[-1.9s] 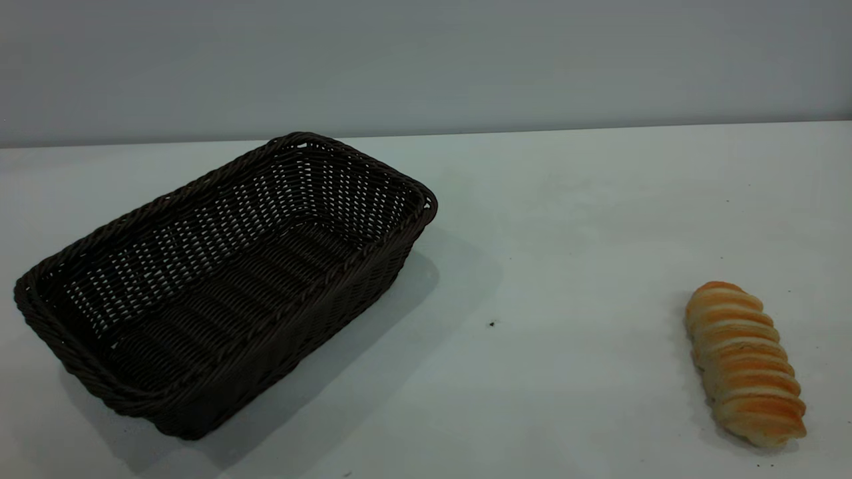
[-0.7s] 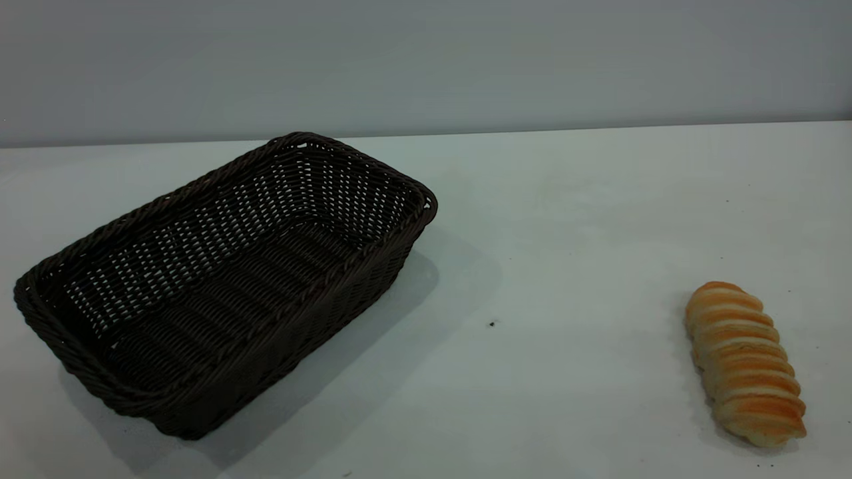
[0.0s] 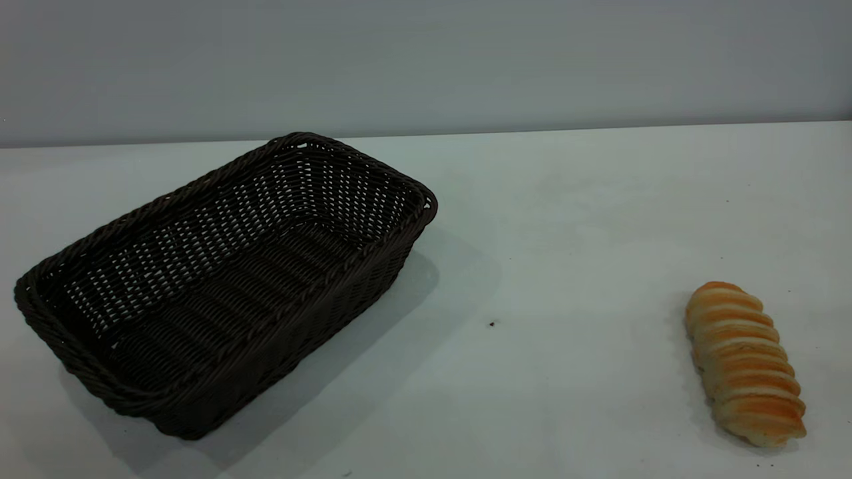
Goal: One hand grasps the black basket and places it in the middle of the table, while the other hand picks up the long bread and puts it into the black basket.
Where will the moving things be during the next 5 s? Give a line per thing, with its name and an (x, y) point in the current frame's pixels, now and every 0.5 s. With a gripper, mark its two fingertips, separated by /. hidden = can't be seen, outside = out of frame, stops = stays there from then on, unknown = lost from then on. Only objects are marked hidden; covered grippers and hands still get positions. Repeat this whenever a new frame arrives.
black wicker basket: (229, 282) (229, 282) (229, 282) (229, 282) (229, 282) (232, 280) (270, 271) (302, 247) (324, 266) (333, 286) (334, 289)
robot's left gripper: outside outside outside outside/(7, 275) (1, 330)/(72, 296) (60, 373)/(122, 340) (128, 360)/(144, 350) (147, 255)/(163, 251) (191, 281)/(204, 279) (182, 302)/(219, 299) (136, 225)/(191, 223)

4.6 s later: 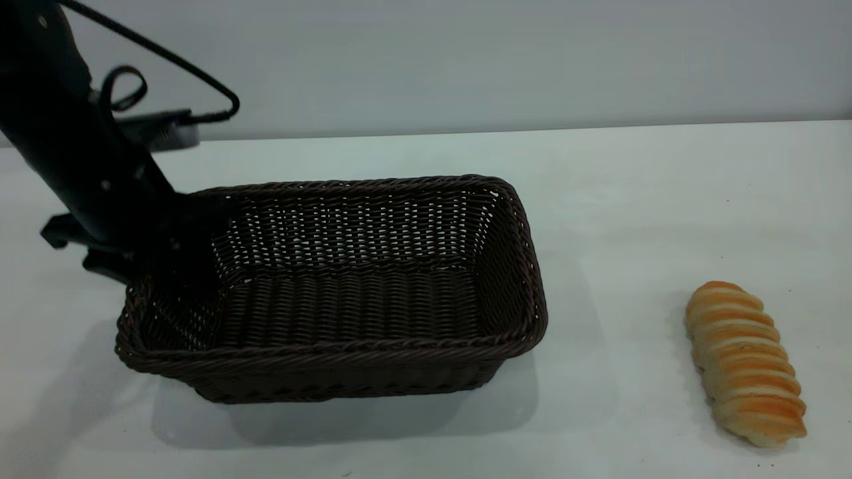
long ridged bread: (745, 363) (745, 363) (745, 363) (745, 363) (704, 301) (614, 197) (526, 253) (449, 302) stops
robot's left gripper: (175, 295)/(224, 292) (122, 168)/(180, 165) (48, 6)/outside outside outside outside outside outside outside outside outside
robot's right gripper: outside outside (831, 255)/outside (776, 343)/(829, 346) (752, 355)/(758, 355) (582, 137)/(586, 138) (464, 185)/(481, 184) (510, 169)/(553, 170) outside outside outside

